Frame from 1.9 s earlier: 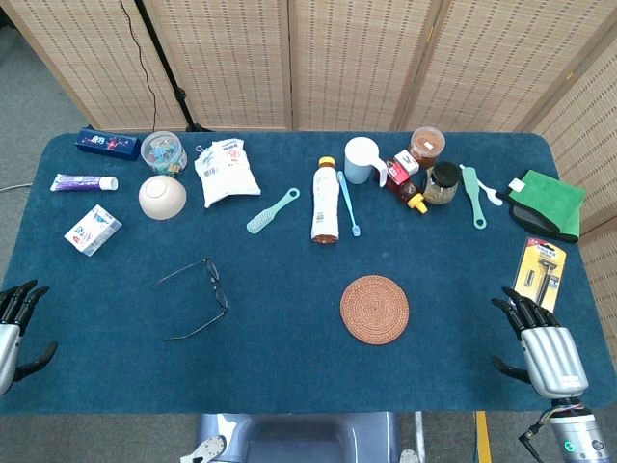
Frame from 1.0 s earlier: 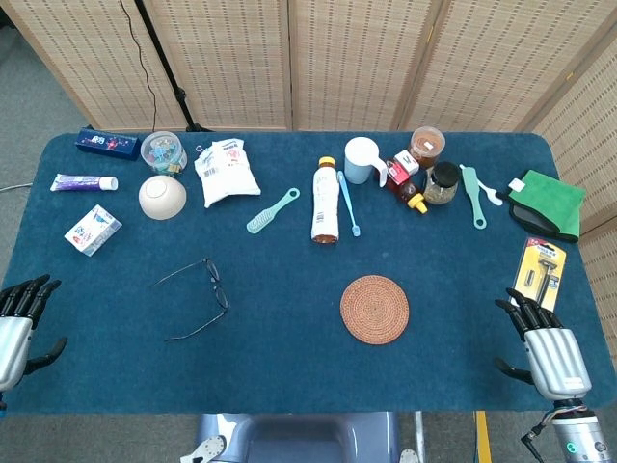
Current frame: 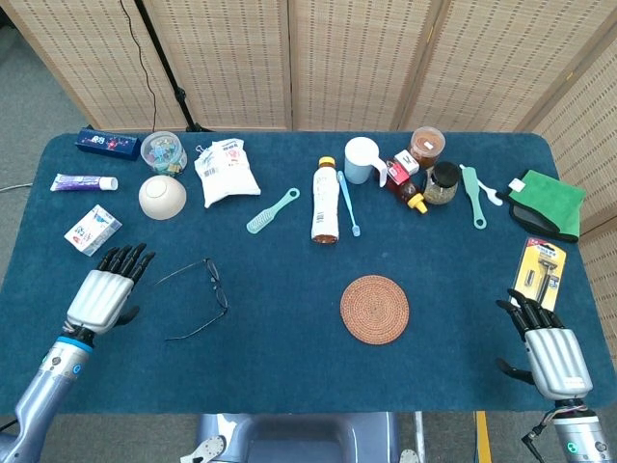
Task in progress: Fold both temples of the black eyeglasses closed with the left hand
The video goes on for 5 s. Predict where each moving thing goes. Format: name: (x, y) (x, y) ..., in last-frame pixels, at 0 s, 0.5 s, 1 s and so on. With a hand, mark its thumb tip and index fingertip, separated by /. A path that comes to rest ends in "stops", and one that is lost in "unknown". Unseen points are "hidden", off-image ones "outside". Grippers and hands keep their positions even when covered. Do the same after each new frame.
black eyeglasses: (202, 294) (202, 294) (202, 294) (209, 288) (224, 278) (234, 276) (234, 276) (234, 276) (234, 276) (234, 281) (236, 291)
left robot hand: (138, 308)/(154, 254) (159, 284)/(174, 232) (189, 278)/(207, 227) (221, 272)/(240, 224) (245, 270)/(265, 224) (235, 277)/(261, 233) (202, 297)/(238, 258) (190, 312)/(228, 278) (185, 318)/(217, 289) (199, 326)/(231, 299) (210, 324)/(245, 292)
right robot hand: (497, 360)/(496, 302) (499, 361)/(498, 303) (509, 363)/(509, 304) (517, 365)/(519, 305) (522, 365)/(527, 306) (523, 366)/(527, 307) (514, 366)/(518, 307) (515, 369)/(519, 309) (519, 371)/(523, 311) (523, 372)/(528, 313) (525, 372)/(531, 313)

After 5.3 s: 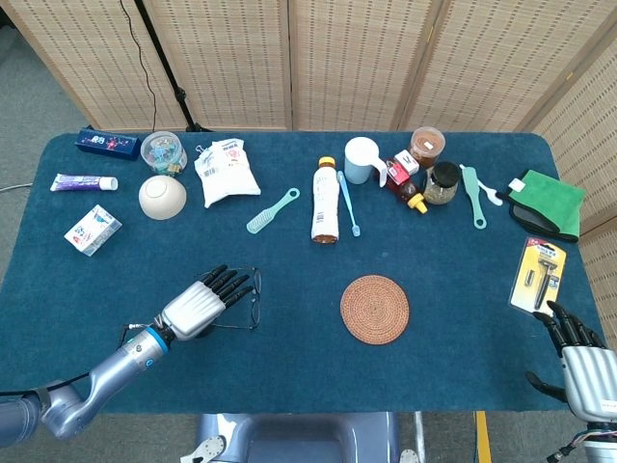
black eyeglasses: (238, 297) (238, 297) (238, 297) (238, 297) (236, 299) (226, 304) (227, 310) (229, 314) stops
left robot hand: (216, 323)/(253, 287) (228, 329)/(265, 293) (241, 331)/(277, 295) (241, 324)/(275, 288) (238, 323)/(262, 295) (235, 322)/(255, 297) (236, 325)/(263, 293) (233, 325)/(269, 286) (209, 313)/(244, 272) (179, 291)/(208, 247) (177, 297)/(207, 254)

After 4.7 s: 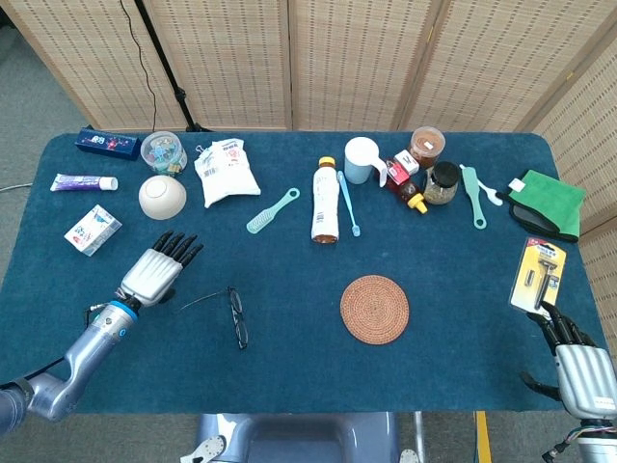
black eyeglasses: (229, 314) (229, 314) (229, 315) (229, 315) (231, 319) (244, 324) (254, 317) stops
left robot hand: (174, 290)/(202, 246) (178, 302)/(209, 259) (188, 309)/(221, 269) (210, 319)/(244, 281) (245, 331)/(283, 294) (268, 322)/(302, 280) (274, 305)/(303, 262) (248, 312)/(281, 274) (227, 323)/(262, 287) (233, 330)/(266, 290) (232, 330)/(264, 290)
right robot hand: (522, 372)/(527, 313) (522, 373)/(527, 313) (526, 375)/(531, 315) (527, 376)/(534, 316) (534, 378)/(543, 319) (538, 380)/(549, 322) (540, 380)/(551, 322) (533, 378)/(544, 320) stops

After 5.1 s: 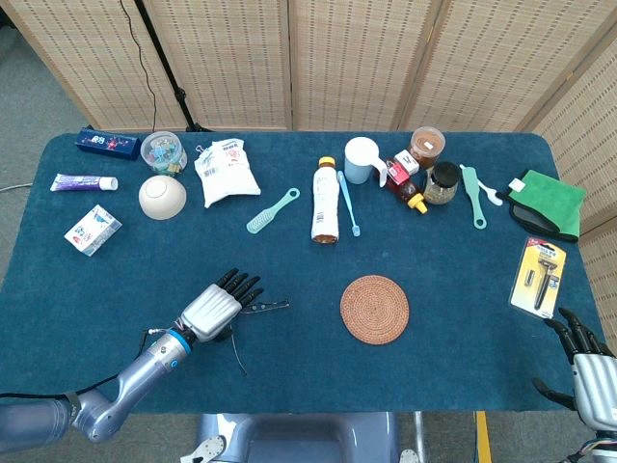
black eyeglasses: (254, 317) (254, 317) (257, 319) (257, 319) (260, 320) (262, 323) (257, 322) (248, 320) (243, 318) (223, 323) (218, 324)
left robot hand: (232, 330)/(263, 290) (230, 331)/(262, 293) (234, 329)/(261, 296) (234, 329)/(262, 295) (237, 331)/(264, 300) (237, 330)/(262, 302) (236, 327)/(256, 302) (229, 323)/(248, 300) (227, 317)/(255, 280) (193, 306)/(219, 260) (145, 313)/(162, 261)
right robot hand: (533, 379)/(545, 320) (534, 379)/(546, 321) (537, 381)/(550, 322) (538, 381)/(550, 322) (538, 381)/(550, 321) (539, 382)/(551, 322) (538, 381)/(550, 322) (536, 380)/(548, 321) (534, 379)/(546, 320) (529, 370)/(538, 311) (521, 363)/(527, 305)

